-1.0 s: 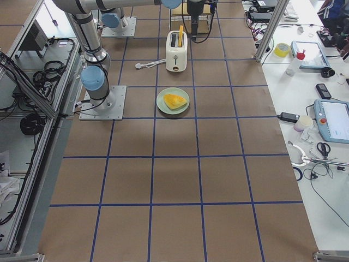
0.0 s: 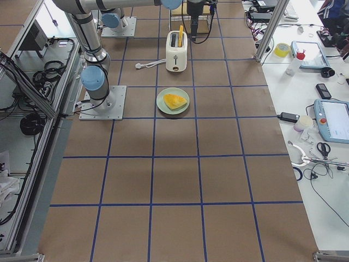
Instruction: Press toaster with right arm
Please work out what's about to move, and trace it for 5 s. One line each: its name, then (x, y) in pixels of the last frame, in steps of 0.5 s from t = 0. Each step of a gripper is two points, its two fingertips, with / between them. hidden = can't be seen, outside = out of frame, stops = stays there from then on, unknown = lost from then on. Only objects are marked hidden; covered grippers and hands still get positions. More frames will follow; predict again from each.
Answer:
black robot gripper: (193, 40)/(195, 40) (193, 40)/(195, 40) (191, 39)/(193, 39) (188, 41)/(190, 41) (184, 47)/(186, 47) (180, 53)/(181, 53) (177, 57)/(179, 57) (177, 58)/(179, 58) (177, 59)/(179, 59) (177, 60)/(178, 60) (176, 63)/(178, 63)

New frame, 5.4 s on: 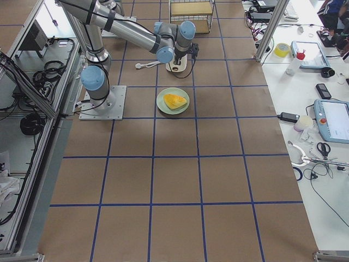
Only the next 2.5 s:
toaster lever: (176, 64) (176, 61) (176, 58) stops
black robot gripper: (176, 64)/(177, 64) (179, 59)/(180, 59) (182, 54)/(183, 54) (187, 47)/(189, 47) (193, 42)/(195, 42) (197, 43)/(198, 43)

